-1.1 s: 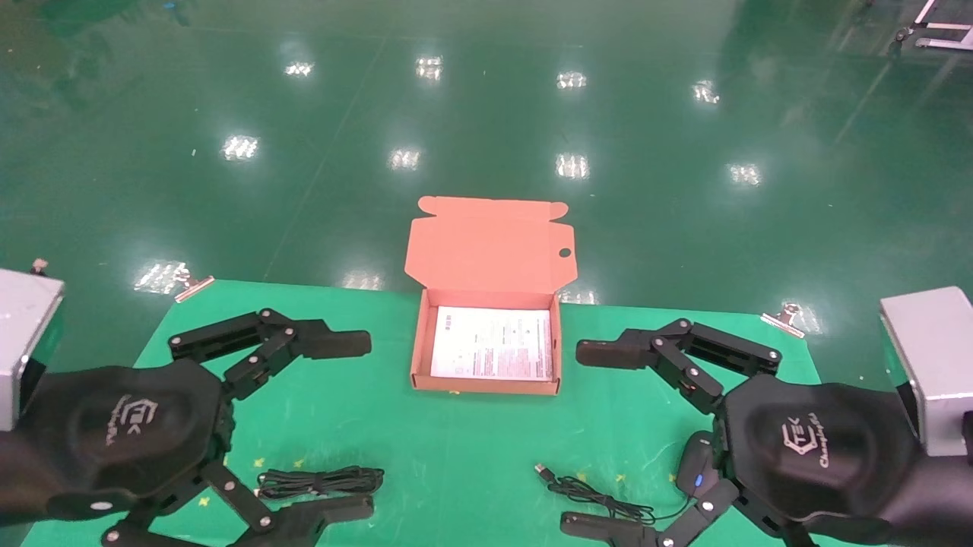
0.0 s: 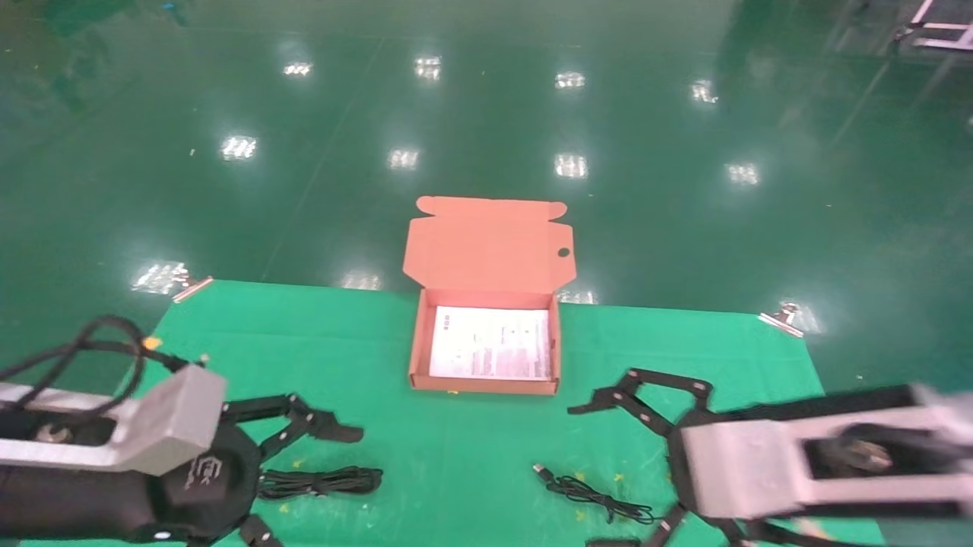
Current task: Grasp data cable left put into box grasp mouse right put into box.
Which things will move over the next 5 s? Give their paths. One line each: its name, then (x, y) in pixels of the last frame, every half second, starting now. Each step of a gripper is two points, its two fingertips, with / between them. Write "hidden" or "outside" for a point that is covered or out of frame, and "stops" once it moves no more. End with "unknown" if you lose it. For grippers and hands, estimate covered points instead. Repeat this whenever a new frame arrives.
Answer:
bundled black data cable: (319, 482) (319, 482) (319, 482) (319, 482) (319, 482) (319, 482) (319, 482) (320, 482) (308, 457) (311, 339) (335, 243)
black wired mouse: hidden (699, 465) (699, 465) (699, 465) (699, 465) (699, 465) (699, 465) (699, 465) (697, 458) (627, 344) (546, 250)
robot's left gripper: outside/(362, 442) outside/(326, 478) (294, 545)/(302, 477) (314, 523)/(311, 464) (324, 521)/(322, 463) (326, 517)/(324, 465) (328, 509)/(326, 475) (329, 498)/(329, 486) (313, 463)/(314, 457) (313, 337)/(314, 330) (351, 232)/(351, 226)
robot's right gripper: (590, 542)/(578, 433) outside/(597, 486) (662, 528)/(629, 465) (648, 530)/(630, 466) (638, 545)/(622, 482) (637, 544)/(623, 486) (631, 533)/(622, 497) (627, 520)/(624, 508) (636, 471)/(635, 467) (617, 291)/(617, 286) (528, 170)/(529, 165)

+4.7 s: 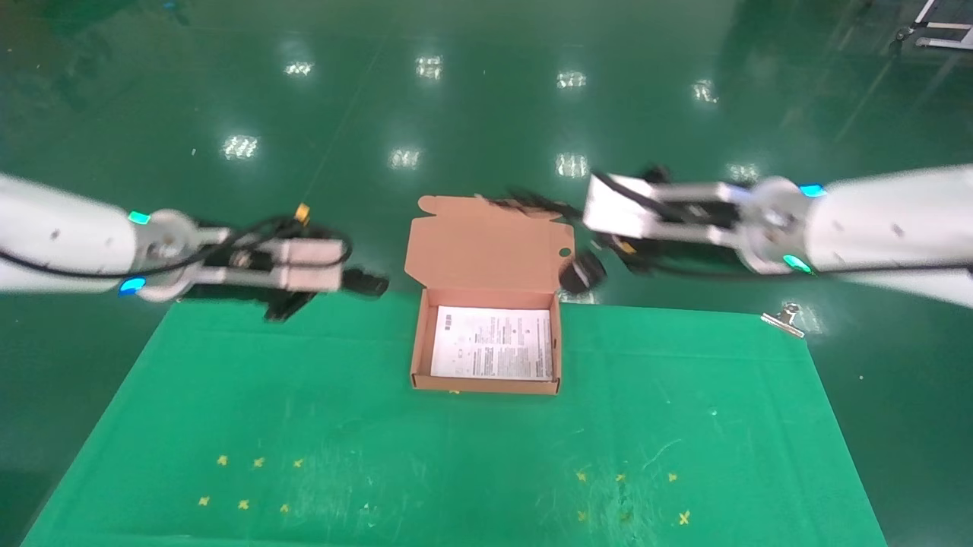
bundled black data cable: (322, 277) (343, 220) (308, 211) (279, 221) (278, 223) (278, 225) (362, 264) (443, 305) (475, 320) (489, 333) (498, 343)
black wired mouse: (582, 272) (523, 236) (500, 255) (492, 300) (456, 348) (473, 360) (480, 363) stops
robot's left gripper: (332, 285)/(332, 279) (353, 217)/(353, 211) (310, 222)/(310, 216) (278, 233)/(277, 227) (277, 233)/(277, 227) (278, 234)/(278, 228) (334, 259)/(334, 253) (437, 304)/(437, 298) (469, 326)/(470, 320) (471, 324)/(471, 316) (451, 268)/(451, 239)
robot's right gripper: (578, 227)/(579, 223) (507, 153)/(507, 149) (481, 177)/(482, 173) (458, 244)/(458, 240) (464, 300)/(465, 297) (491, 325)/(492, 322) (511, 317)/(514, 309) (618, 290)/(629, 264) (688, 312)/(708, 261) (693, 315)/(716, 258) (697, 289)/(718, 229)

